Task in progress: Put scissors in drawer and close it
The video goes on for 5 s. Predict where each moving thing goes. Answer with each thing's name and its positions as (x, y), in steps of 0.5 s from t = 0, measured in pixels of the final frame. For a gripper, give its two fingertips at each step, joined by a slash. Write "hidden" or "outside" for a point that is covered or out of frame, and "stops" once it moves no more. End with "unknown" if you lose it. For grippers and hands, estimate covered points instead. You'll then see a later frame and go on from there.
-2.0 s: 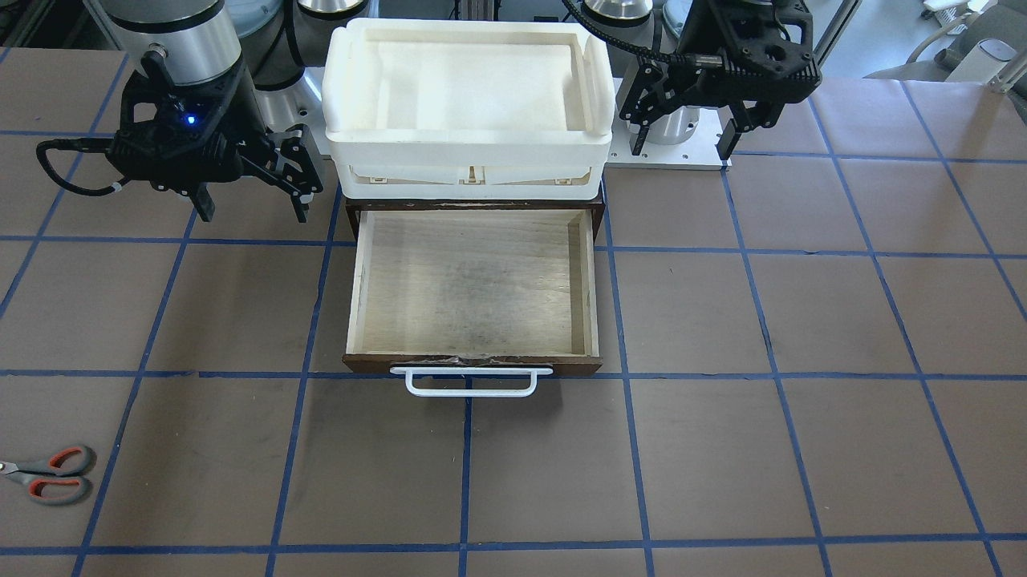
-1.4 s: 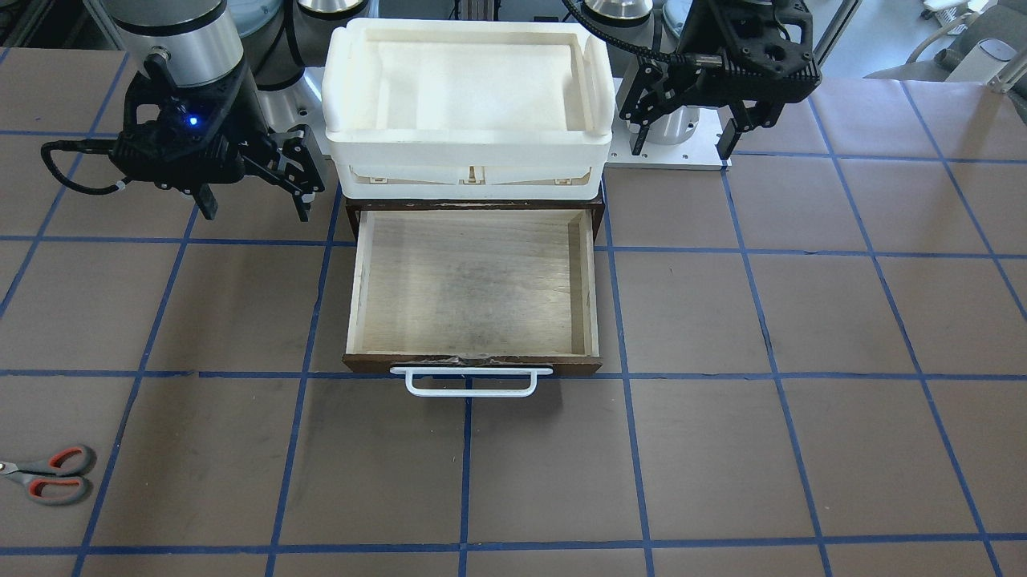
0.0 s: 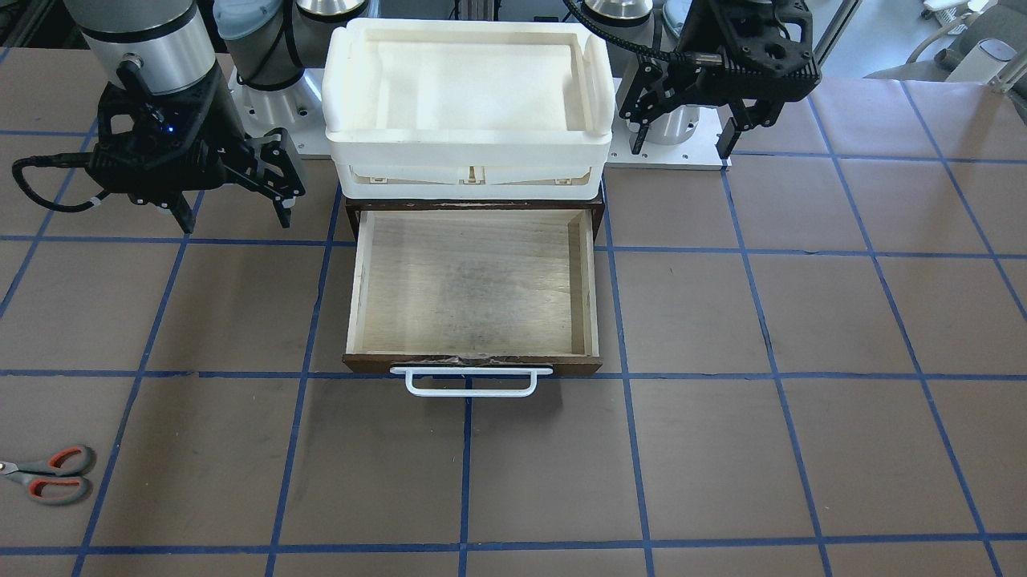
left gripper: (188, 232)/(286, 226) (133, 277)/(226, 253) (78, 322)/(167, 279) (23, 367)/(108, 306) (15, 402)/(80, 334) (11, 432)/(65, 364) (7, 461)/(51, 393) (4, 491)/(37, 423) (6, 500)/(37, 438) (6, 492)/(26, 450) (8, 476)/(17, 454)

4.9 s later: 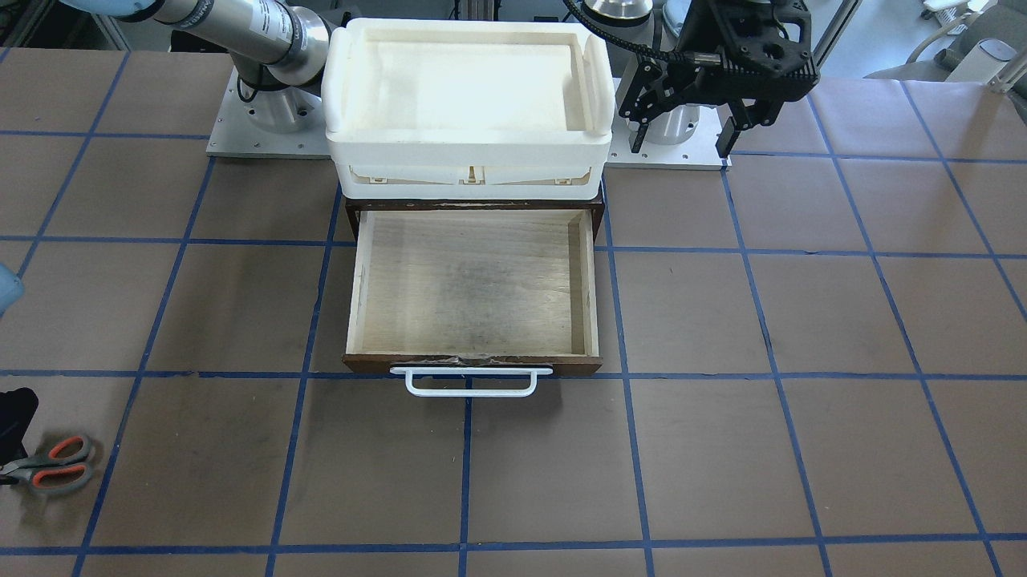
orange-handled scissors: (31, 468) (54, 425) (138, 374) (250, 343) (361, 318) (463, 296) (469, 307) (476, 318) stops
left gripper: (5, 482)/(14, 460) (22, 441)/(31, 420) (105, 389)/(111, 371) (221, 357)/(227, 339) (337, 330)/(343, 312) (444, 307)/(450, 288) (452, 316)/(457, 299) (460, 326)/(465, 310) (412, 327)/(473, 283) (284, 302)/(363, 275) (171, 275)/(266, 264)
right gripper: (636, 151)/(722, 155) (636, 151)/(722, 155) (636, 151)/(722, 155) (636, 151)/(722, 155) (636, 151)/(722, 155) (636, 151)/(722, 155) (636, 151)/(722, 155) (636, 151)/(722, 155) (635, 153)/(722, 158) (627, 184)/(715, 188) (608, 224)/(696, 226)

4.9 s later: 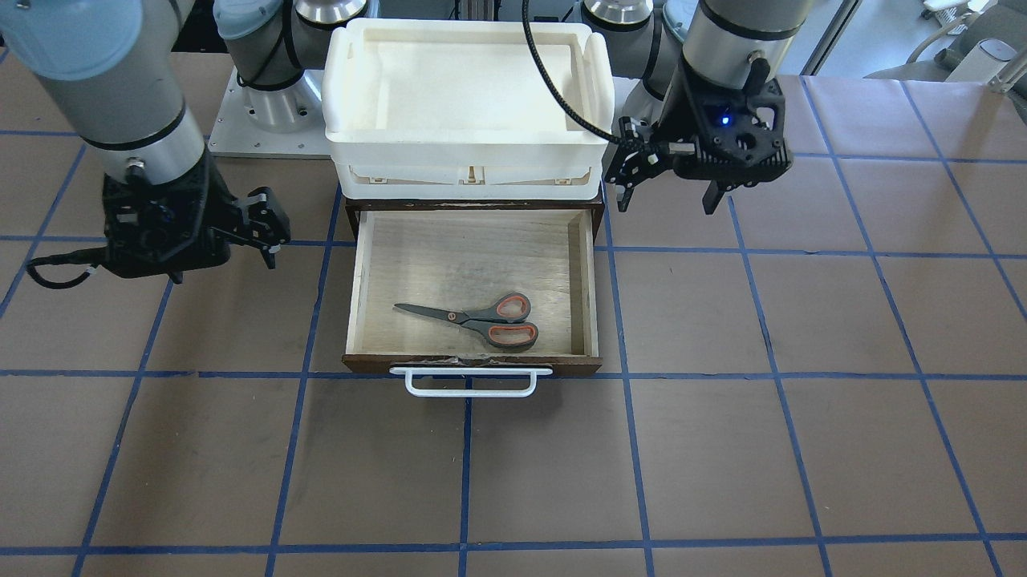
orange-handled scissors: (477, 319) (477, 319) (477, 319) (477, 319) (477, 319) (477, 319) (477, 318) (478, 317) (478, 311) (478, 296) (478, 282)
wooden drawer with white handle: (473, 293) (473, 293) (473, 293) (473, 293) (473, 293) (473, 293) (474, 292) (475, 291) (475, 286) (476, 275) (476, 264)
left gripper: (177, 280)/(271, 268) (141, 245)/(237, 244) (154, 231)/(249, 231) (172, 220)/(266, 220) (187, 211)/(280, 211) (191, 214)/(284, 214) (188, 207)/(280, 210) (185, 199)/(277, 205) stops
right gripper: (621, 210)/(709, 213) (542, 296)/(627, 294) (498, 343)/(582, 341) (457, 385)/(541, 384) (425, 422)/(506, 422) (430, 432)/(500, 432) (434, 424)/(495, 424) (437, 416)/(490, 416) (440, 404)/(487, 404) (442, 385)/(488, 385) (443, 366)/(489, 366)

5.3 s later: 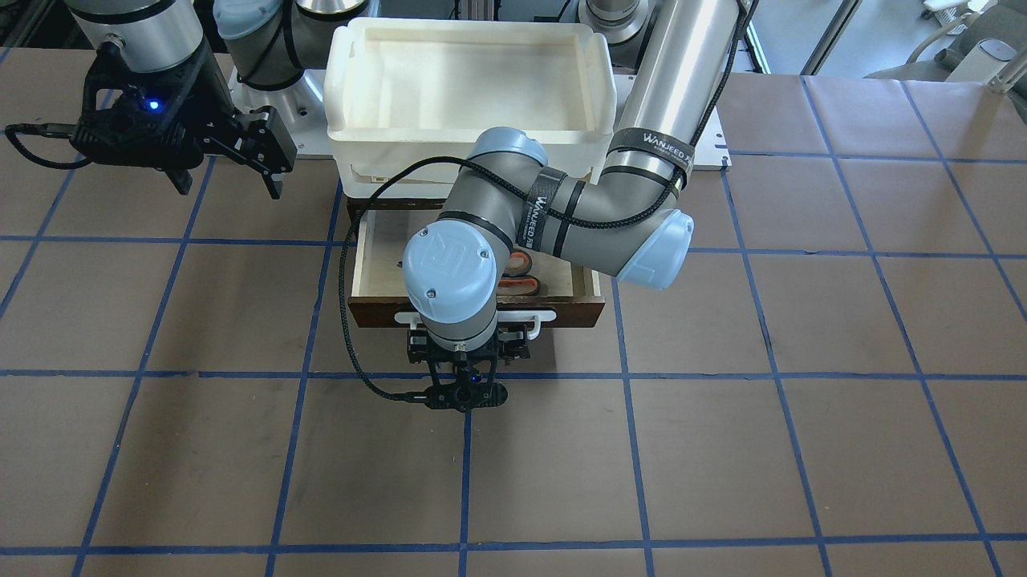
wooden drawer with white handle: (477, 256) (475, 240) (475, 228) (475, 216) (475, 210) stops
right gripper: (444, 354)/(489, 354) (447, 334)/(491, 334) (451, 315)/(494, 315) (455, 295)/(497, 295) (456, 285)/(498, 285) (456, 277)/(499, 277) (459, 267)/(514, 266) (464, 256)/(533, 254) (474, 226)/(553, 224) (494, 162)/(576, 160) (564, 159)/(649, 160)

